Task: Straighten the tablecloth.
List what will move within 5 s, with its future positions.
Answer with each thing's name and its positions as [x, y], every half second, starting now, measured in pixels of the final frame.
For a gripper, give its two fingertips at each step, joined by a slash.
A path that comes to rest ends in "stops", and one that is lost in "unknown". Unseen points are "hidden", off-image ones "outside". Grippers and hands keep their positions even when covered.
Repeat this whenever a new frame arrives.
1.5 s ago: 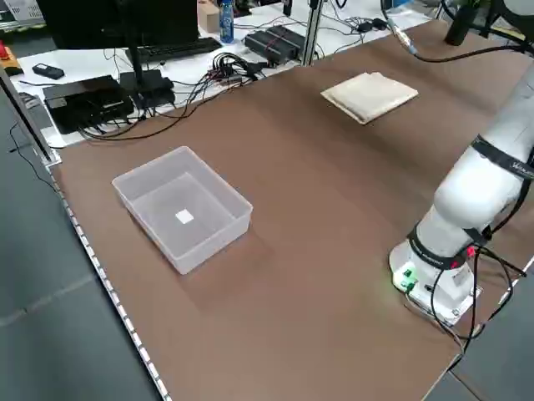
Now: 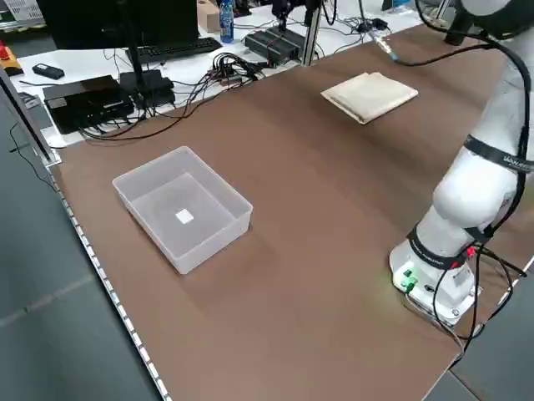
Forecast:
left gripper: [282, 32]/[307, 27] [291, 51]/[313, 44] [300, 70]/[319, 61] [309, 89]/[325, 79] [318, 95]/[333, 83] [323, 98]/[335, 87] [327, 98]/[334, 91] [329, 97]/[333, 93] [331, 96]/[334, 93] [332, 95]/[335, 92] [337, 94]/[340, 92]
right gripper: outside outside outside outside [373, 63]/[376, 65] [370, 69]/[374, 71] [368, 76]/[370, 77] stops

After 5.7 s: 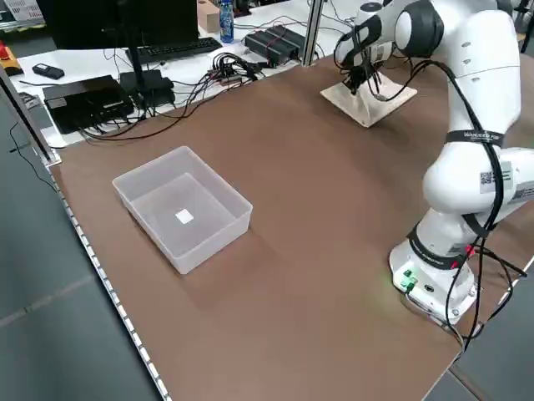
cream cloth: [369, 98] [369, 100] [374, 102] [382, 105] [388, 108] [389, 110] stops
left gripper: [353, 94]/[355, 91] [371, 103]/[374, 100] [387, 110]/[395, 105] [401, 116]/[416, 108] [398, 109]/[418, 102] [370, 82]/[392, 81] [345, 57]/[369, 60] [329, 39]/[353, 36] [313, 23]/[338, 16] [302, 20]/[327, 12] [300, 20]/[325, 12]
right gripper: [365, 78]/[368, 79] [365, 78]/[368, 79] [366, 79]/[368, 79] [366, 79]/[369, 79] [372, 73]/[375, 74] [386, 59]/[389, 60] [399, 49]/[402, 50] [406, 55]/[410, 56] [412, 62]/[416, 63] [412, 73]/[416, 74] [409, 78]/[413, 84]

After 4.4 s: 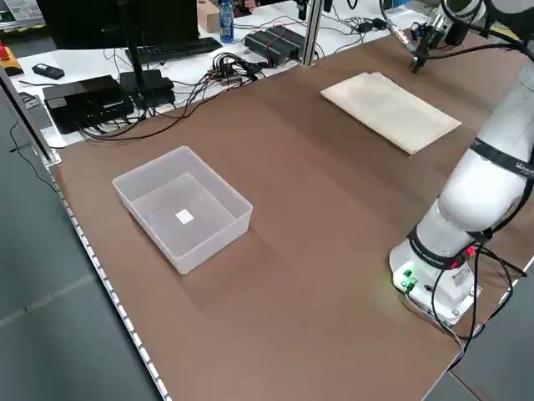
cream cloth: [390, 112] [390, 112] [390, 112] [390, 112] [390, 111] [390, 110] [400, 104] [412, 95] [423, 87] [434, 81] [441, 78]
right gripper: [413, 72]/[416, 73] [410, 77]/[413, 82] [406, 82]/[410, 91] [405, 86]/[409, 94] [404, 90]/[408, 95] [404, 94]/[407, 97] [414, 89]/[416, 90] [426, 80]/[428, 81] [438, 72]/[441, 73] [449, 63]/[452, 64] [456, 59]/[459, 60]

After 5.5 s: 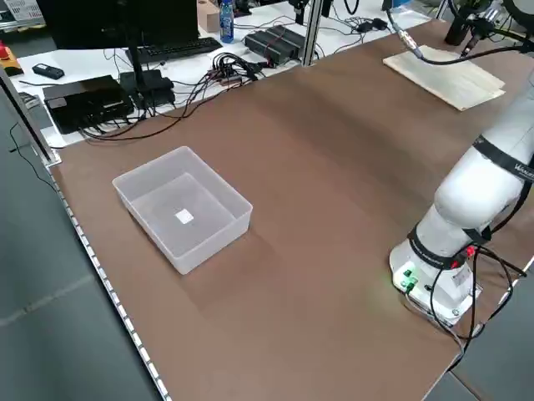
cream cloth: [445, 78] [445, 78] [445, 79] [445, 79] [445, 79] [445, 79] [444, 77] [442, 74] [439, 72] [431, 78] [421, 88]
right gripper: [461, 56]/[464, 58] [459, 58]/[462, 62] [457, 60]/[461, 66] [457, 61]/[460, 67] [457, 63]/[460, 67] [457, 65]/[460, 68] [452, 57]/[455, 58] [442, 50]/[444, 52] [428, 47]/[431, 48] [410, 59]/[413, 61] [398, 64]/[401, 67]

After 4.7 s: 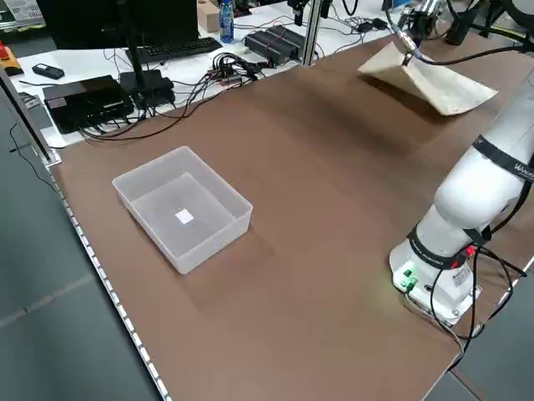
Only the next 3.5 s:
cream cloth: [428, 80] [416, 93] [403, 105] stops
right gripper: [403, 64]/[406, 66] [394, 64]/[398, 67] [385, 64]/[389, 68] outside outside outside outside outside

